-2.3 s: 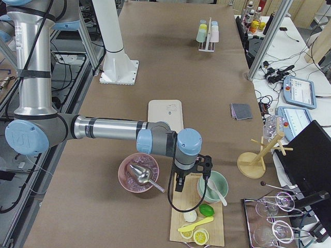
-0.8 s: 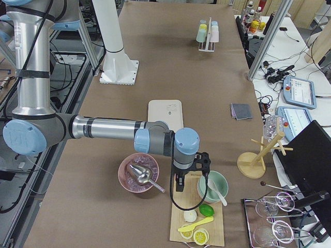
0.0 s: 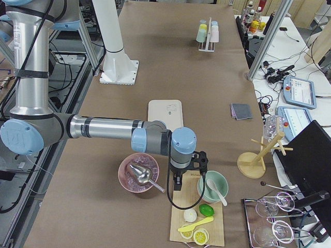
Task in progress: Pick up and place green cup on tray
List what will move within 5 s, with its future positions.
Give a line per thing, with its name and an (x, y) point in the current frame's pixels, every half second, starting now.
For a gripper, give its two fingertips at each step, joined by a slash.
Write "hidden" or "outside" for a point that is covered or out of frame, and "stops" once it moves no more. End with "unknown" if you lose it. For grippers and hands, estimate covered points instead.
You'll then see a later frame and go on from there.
cream rectangular tray: (165, 119) (165, 119) (165, 119) (165, 119) (165, 119) (165, 119) (165, 119) (166, 119) (168, 116) (172, 109) (176, 102)
robot's left gripper: outside outside outside/(196, 3) (192, 8)/(193, 12) (189, 19)/(186, 23) (191, 24)/(183, 29) (195, 26)/(185, 31) (199, 25)/(191, 26) (198, 31)/(192, 29) (196, 35)/(191, 31) (198, 38)/(194, 32)
robot's right gripper: (177, 167)/(177, 186) (179, 154)/(178, 173) (179, 139)/(177, 157) (177, 132)/(175, 148) (173, 133)/(171, 148) (168, 133)/(167, 147) (167, 133)/(166, 144) (167, 135)/(166, 141) (166, 138)/(166, 138) (166, 137)/(166, 138) (168, 132)/(168, 133)

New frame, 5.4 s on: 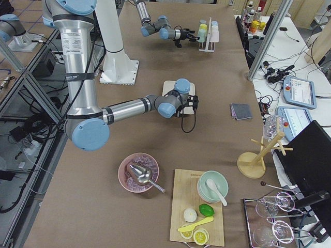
cream rectangular tray: (178, 97) (181, 83) (183, 68) (184, 66) (185, 67) (184, 69) (183, 71) stops
light green cup: (201, 36) (201, 36) (201, 36) (201, 36) (201, 36) (202, 35) (202, 34) (203, 31) (204, 27) stops
robot's left gripper: (200, 39)/(195, 33) (202, 39)/(197, 33) (203, 38)/(198, 32) (203, 39)/(199, 33) (204, 39)/(200, 32) (205, 38)/(200, 32) (206, 37)/(202, 32) (207, 34)/(204, 30) (208, 29)/(204, 25) (207, 26)/(204, 22) (208, 20)/(206, 20)
robot's right gripper: (178, 113)/(178, 114) (183, 89)/(183, 90) (183, 79)/(183, 80) (185, 79)/(185, 79) (185, 81)/(185, 81) (184, 82)/(184, 83) (183, 83)/(183, 84) (183, 83)/(183, 85) (189, 81)/(188, 90) (201, 92)/(201, 102) (204, 113)/(204, 126)

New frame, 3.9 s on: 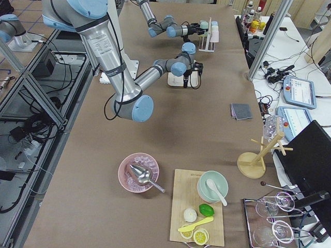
light green cup: (204, 28) (204, 24) (204, 21) (201, 33) (199, 45) (196, 56) (192, 60) (187, 64) (185, 66) stops
robot's left gripper: (208, 30)/(204, 26) (207, 27)/(204, 23) (208, 22)/(205, 20) (208, 27)/(205, 31) (205, 47)/(198, 53) (201, 59)/(194, 63) (193, 64)/(186, 67) (190, 68)/(183, 70) (188, 71)/(181, 72) stops
robot's right gripper: (186, 81)/(185, 88) (197, 87)/(197, 98) (205, 106)/(206, 118) (194, 133)/(194, 148) (176, 156)/(174, 174) (170, 163)/(168, 182) stops

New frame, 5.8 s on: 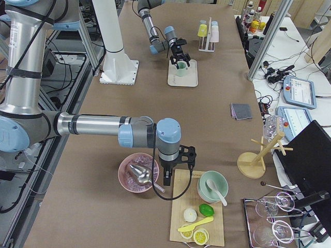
robot's left gripper: (189, 67)/(179, 70) (191, 62)/(180, 65) (208, 43)/(199, 50) (222, 14)/(218, 22) (215, 4)/(215, 8) (197, 1)/(198, 5) outside/(191, 2) stops

